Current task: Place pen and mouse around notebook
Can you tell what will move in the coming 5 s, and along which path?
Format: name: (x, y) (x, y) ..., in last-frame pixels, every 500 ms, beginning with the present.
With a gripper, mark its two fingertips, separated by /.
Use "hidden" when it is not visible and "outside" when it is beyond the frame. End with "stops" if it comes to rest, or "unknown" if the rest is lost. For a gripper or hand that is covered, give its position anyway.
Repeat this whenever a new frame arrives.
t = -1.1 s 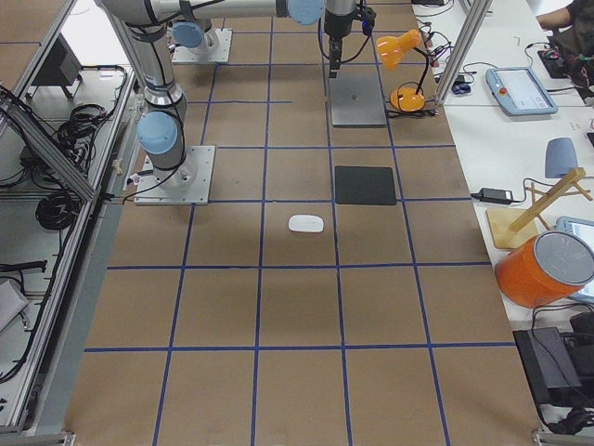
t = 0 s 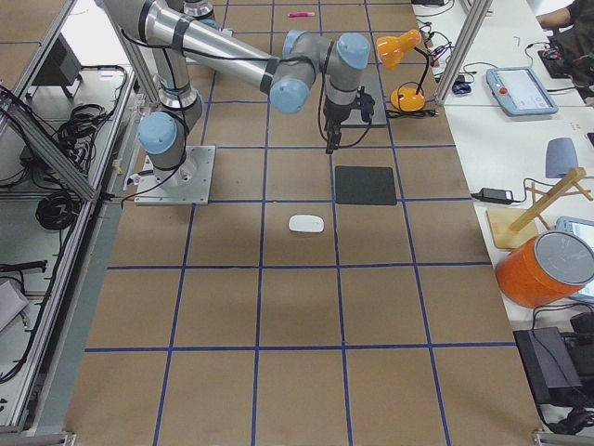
white computer mouse: (305, 223) (305, 223) (305, 223) (305, 223) (305, 223) (307, 221) (320, 209) (360, 186) (369, 181) stops
pink pen: (301, 15) (301, 15) (301, 15) (301, 15) (301, 15) (301, 14) (303, 10) (312, 17) (314, 25) hidden hidden
right gripper: (329, 154)/(330, 147) (324, 203)/(324, 194) (319, 226)/(319, 216) (315, 231)/(315, 220) (313, 232)/(313, 221) (312, 231)/(312, 219) (324, 219)/(325, 207) (366, 194)/(366, 183) (377, 189)/(376, 177) (372, 176)/(372, 166) (364, 155)/(364, 147)
left gripper: outside outside (305, 17)/(305, 12) (305, 17)/(305, 12) (304, 17)/(304, 13) (304, 16)/(304, 12) (305, 12)/(305, 8) (315, 18)/(312, 15) (318, 26)/(314, 24) (312, 59)/(306, 57) (309, 83)/(300, 80)

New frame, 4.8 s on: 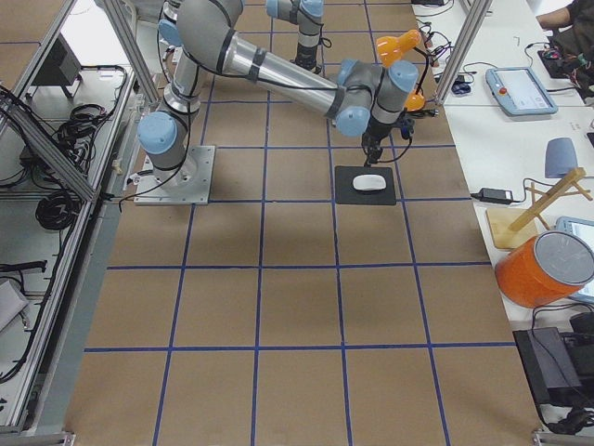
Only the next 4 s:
right gripper: (368, 166)/(368, 158) (356, 131)/(356, 123) (344, 95)/(344, 89) (340, 80)/(340, 75) stops

